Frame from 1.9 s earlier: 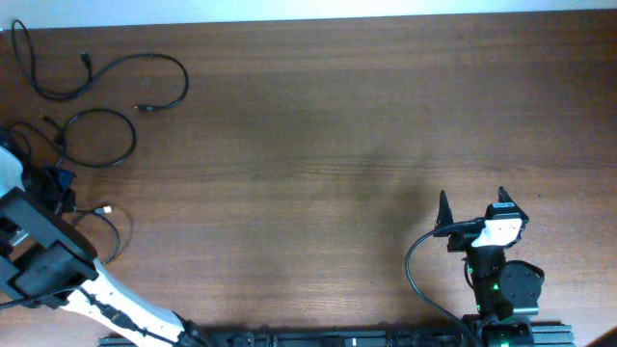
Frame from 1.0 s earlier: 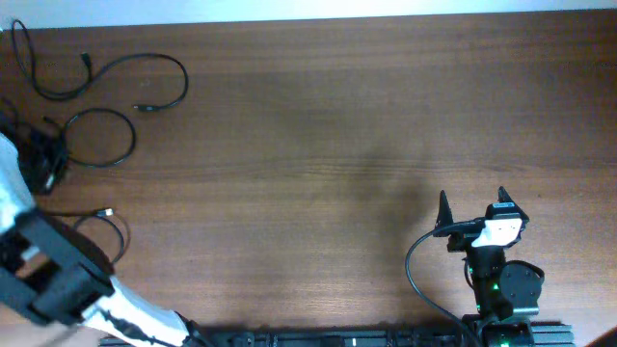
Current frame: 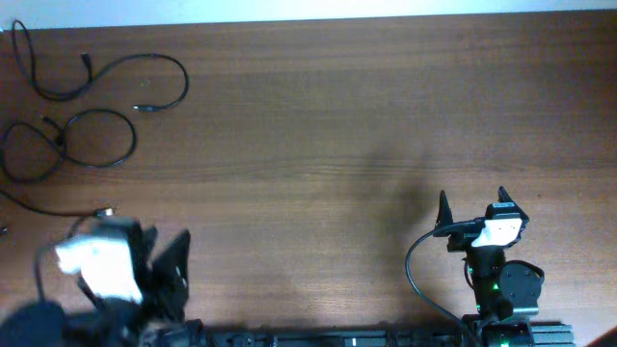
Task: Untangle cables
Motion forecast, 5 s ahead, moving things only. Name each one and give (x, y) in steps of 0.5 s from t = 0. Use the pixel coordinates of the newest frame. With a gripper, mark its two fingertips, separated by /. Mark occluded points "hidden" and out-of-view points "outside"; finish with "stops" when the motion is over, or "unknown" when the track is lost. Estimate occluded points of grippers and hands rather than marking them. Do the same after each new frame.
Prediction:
robot's left gripper: (152, 225)/(181, 227) (214, 234)/(264, 269) (206, 232)/(258, 264) (206, 232)/(258, 265) (191, 248)/(247, 280) (191, 248)/(247, 280) (107, 198)/(186, 211) (26, 194)/(121, 177) (58, 193)/(142, 179) (103, 206)/(191, 214) (135, 189)/(201, 190)

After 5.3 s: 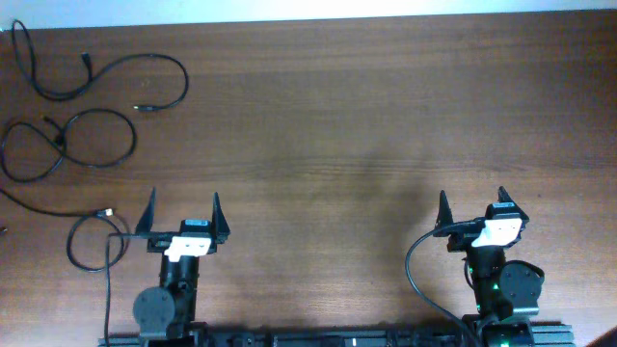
robot's left gripper: (149, 191)/(209, 196) (153, 194)/(210, 199) (131, 193)/(193, 191) (148, 204)/(204, 204) (147, 204)/(203, 204) (150, 203)/(205, 205) (150, 203)/(205, 205) (152, 207)/(204, 201) stops

